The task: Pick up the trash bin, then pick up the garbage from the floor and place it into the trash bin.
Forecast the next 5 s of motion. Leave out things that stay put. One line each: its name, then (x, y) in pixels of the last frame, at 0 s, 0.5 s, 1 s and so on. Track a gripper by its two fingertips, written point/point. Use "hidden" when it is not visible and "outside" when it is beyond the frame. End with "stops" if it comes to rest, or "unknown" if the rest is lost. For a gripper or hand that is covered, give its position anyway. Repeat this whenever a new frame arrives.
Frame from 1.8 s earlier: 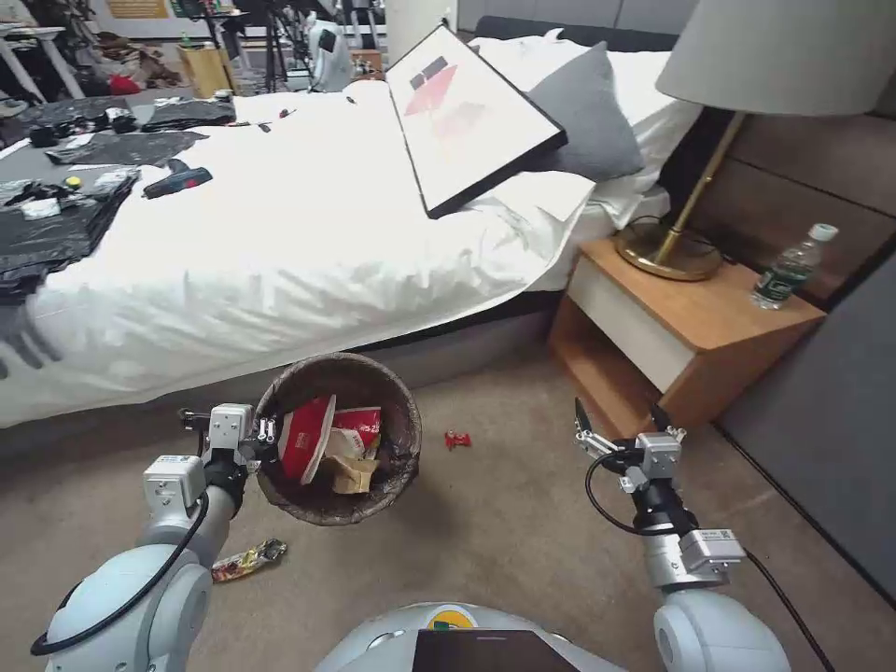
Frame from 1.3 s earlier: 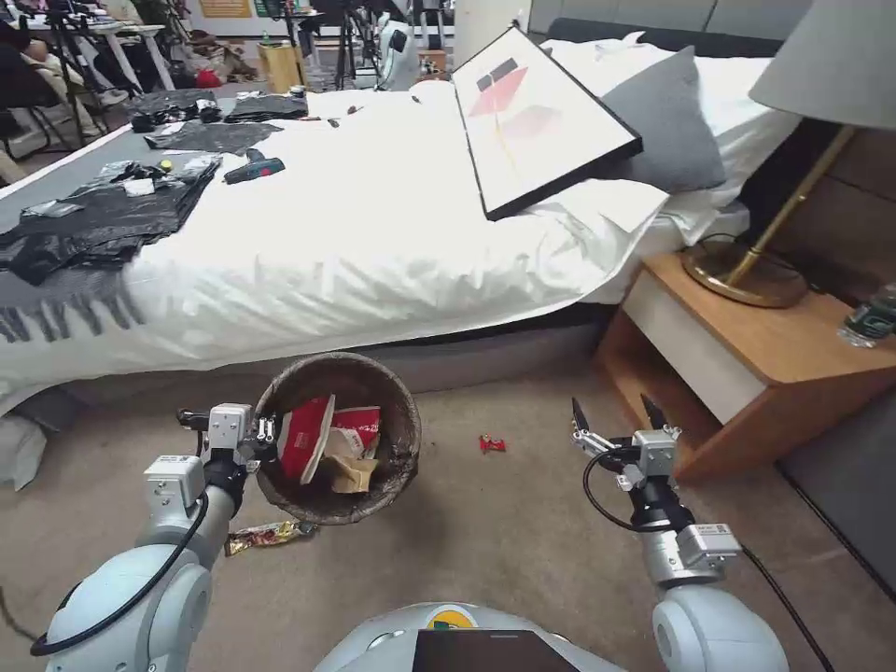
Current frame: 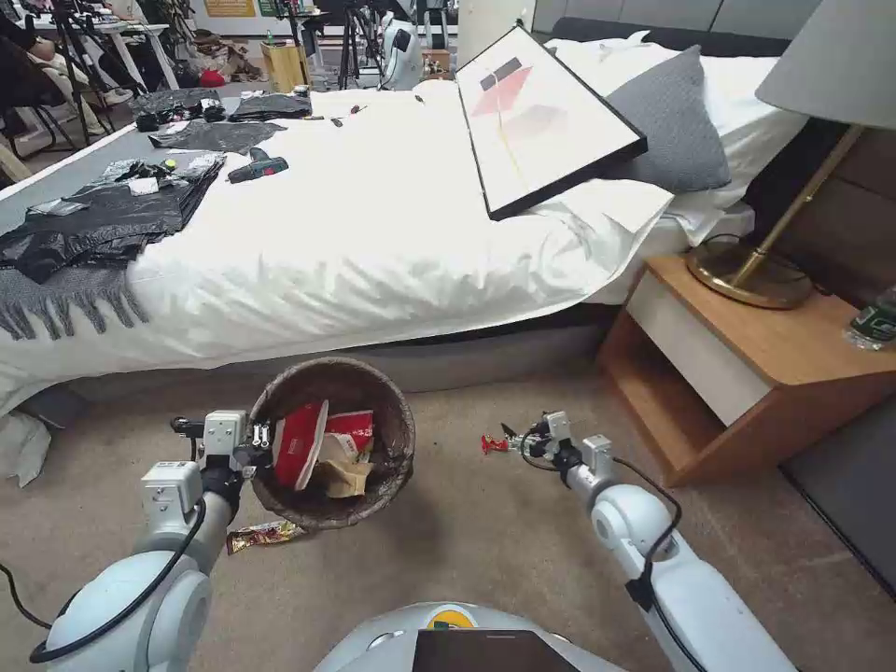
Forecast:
small red candy wrapper: (494, 445) (494, 445) (494, 445) (494, 445) (492, 445) (490, 443) (489, 436) (489, 431) (490, 432) (487, 409) (473, 363)
robot's right gripper: (545, 414)/(504, 425) (527, 427)/(491, 437) (511, 429)/(476, 439) (507, 443)/(473, 453) (506, 440)/(473, 450) (507, 444)/(474, 453) (499, 445)/(481, 450) (489, 449)/(489, 449) (490, 446)/(490, 446) (492, 410)/(492, 410) (496, 360)/(496, 360)

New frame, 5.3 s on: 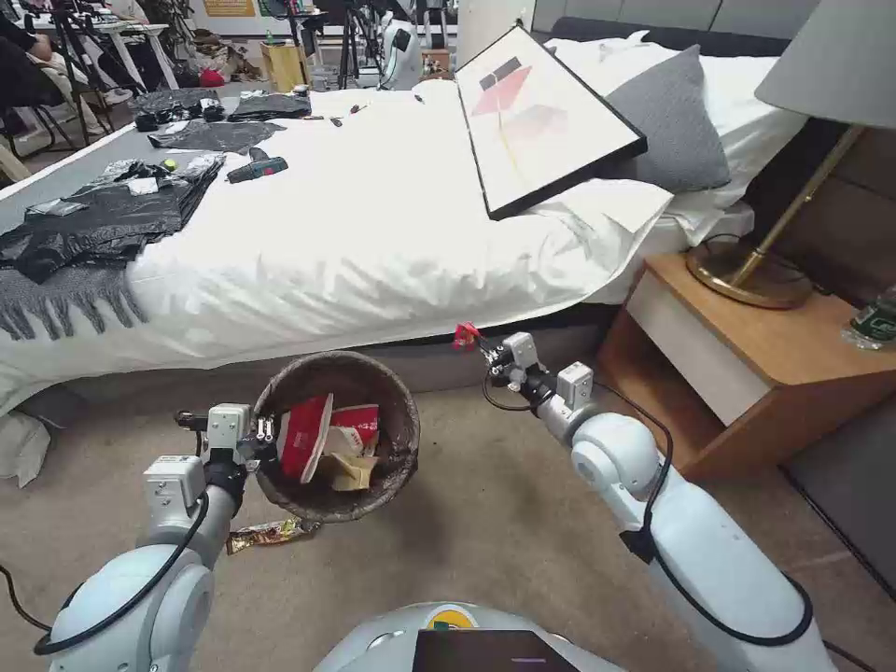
small red candy wrapper: (465, 335) (411, 334) (366, 359) (331, 390) hidden hidden hidden hidden hidden hidden hidden
long gold snack wrapper: (274, 532) (274, 532) (274, 532) (274, 532) (274, 532) (274, 532) (274, 532) (275, 531) (280, 528) (284, 525) (298, 518)
robot's right gripper: (481, 341)/(480, 342) (421, 334)/(421, 335) (386, 358)/(386, 358) (342, 397)/(342, 397) (354, 396)/(344, 410) (371, 366)/(337, 410) (436, 319)/(387, 359) (543, 325)/(487, 341) (597, 376)/(533, 383) (619, 400)/(552, 405) (627, 400)/(560, 405)

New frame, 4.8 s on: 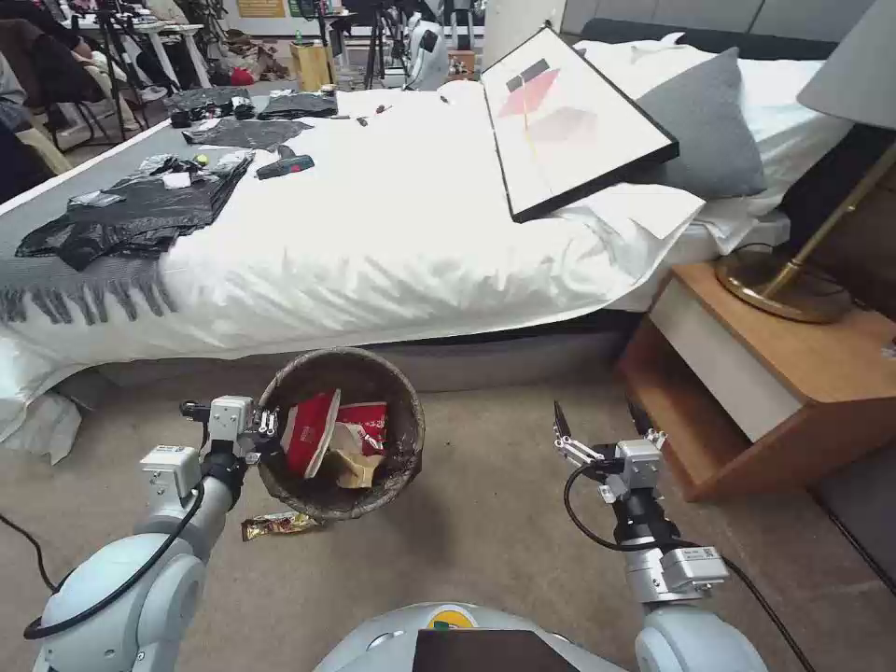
long gold snack wrapper: (287, 524) (315, 508) hidden hidden (416, 472) (446, 474) (484, 478) (517, 481) (528, 486) stops
robot's right gripper: (625, 400)/(558, 405) (628, 400)/(561, 405) (626, 401)/(560, 406) (624, 402)/(558, 408) (621, 403)/(557, 408) (619, 402)/(555, 408) (618, 403)/(555, 408) (617, 403)/(554, 409) (608, 407)/(551, 414) (565, 421)/(520, 433) (549, 449)/(511, 463)

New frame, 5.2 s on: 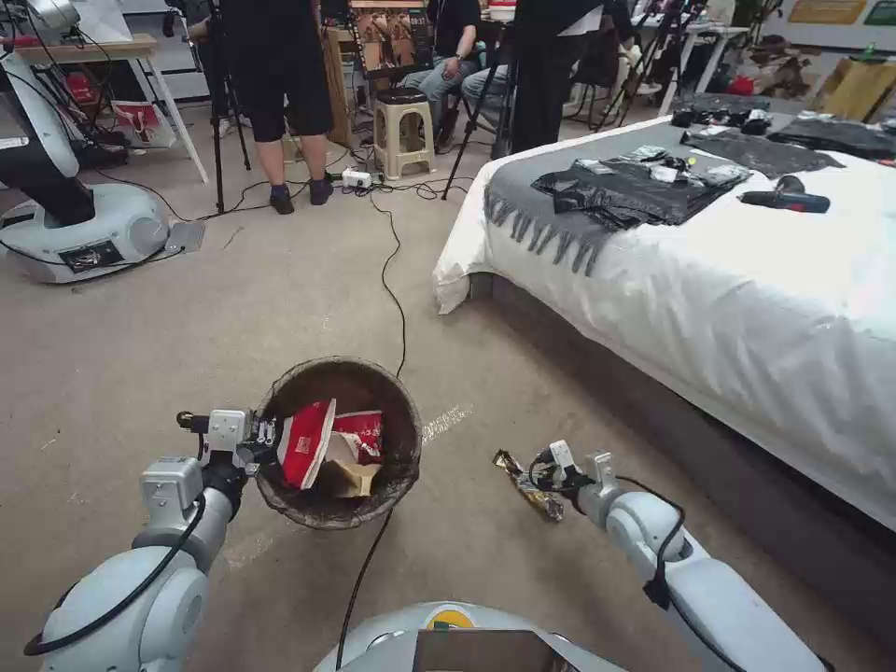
long gold snack wrapper: (528, 486) (528, 486) (528, 486) (528, 486) (525, 484) (526, 483) (524, 456) (523, 430) (481, 413) (430, 400) (378, 386)
robot's right gripper: (545, 456)/(509, 469) (548, 462)/(512, 471) (544, 467)/(508, 477) (539, 478)/(504, 487) (534, 481)/(501, 489) (527, 481)/(507, 486) (520, 476)/(518, 477) (519, 425)/(519, 425) (467, 389)/(467, 389) (416, 378)/(416, 378) (374, 389)/(374, 389)

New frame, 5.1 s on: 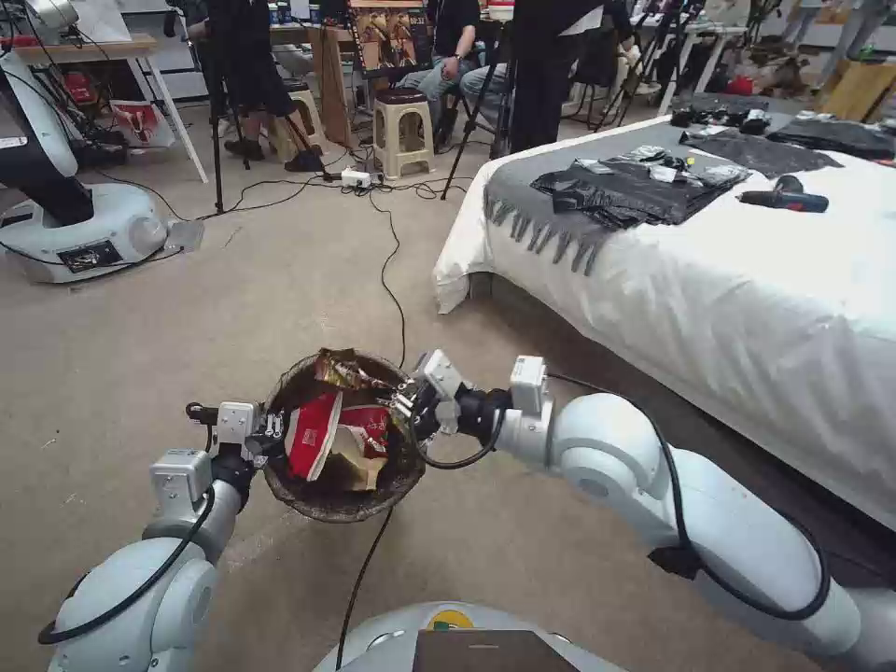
long gold snack wrapper: (368, 384) (356, 404) (349, 419) (344, 430) (344, 429) (346, 426) (346, 424) (342, 426) stops
robot's right gripper: (365, 394)/(365, 395) (352, 412)/(351, 412) (356, 408)/(346, 421) (367, 386)/(334, 427) (428, 329)/(383, 369) (548, 319)/(493, 338) (654, 362)/(584, 366) (690, 410)/(615, 408) stops

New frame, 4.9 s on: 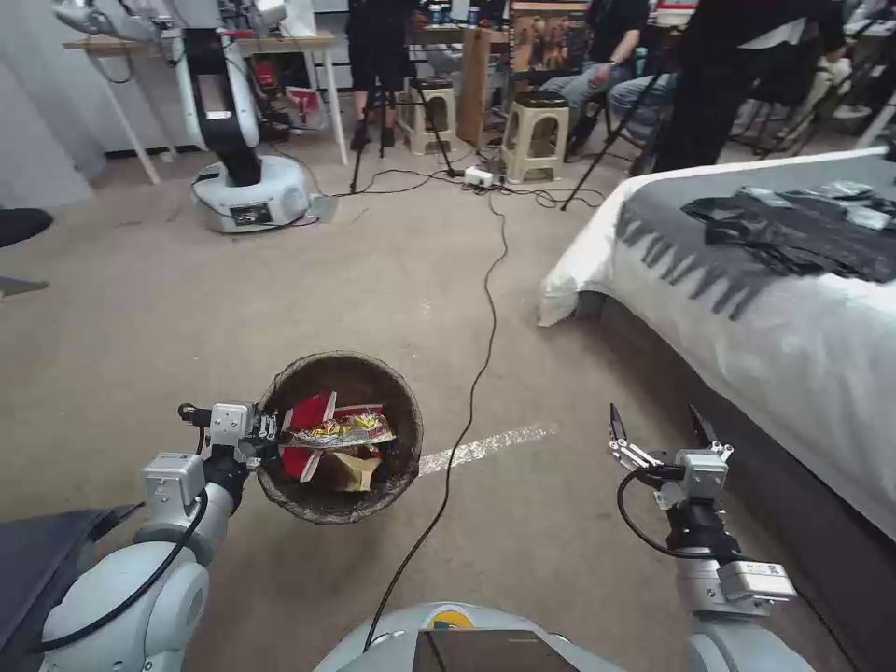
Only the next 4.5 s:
trash bin with dark liner: (339, 438) (341, 439) (344, 440) (348, 441) (359, 442) (363, 447) (369, 443) (380, 449) (391, 461) (388, 463)
long gold snack wrapper: (340, 431) (342, 432) (344, 433) (349, 435) (361, 439) (366, 446) (371, 442) (382, 449) (391, 460) (388, 461)
robot's left gripper: (277, 393)/(279, 393) (277, 394)/(279, 394) (277, 392)/(279, 392) (291, 397)/(292, 397) (299, 401)/(301, 401) (303, 410)/(305, 410) (307, 408)/(309, 408) (328, 416)/(330, 416) (341, 428)/(342, 428) (338, 430)/(344, 429)
robot's right gripper: (688, 410)/(614, 408) (688, 410)/(614, 408) (689, 409)/(615, 406) (691, 407)/(617, 403) (655, 396)/(588, 395) (641, 394)/(576, 392) stops

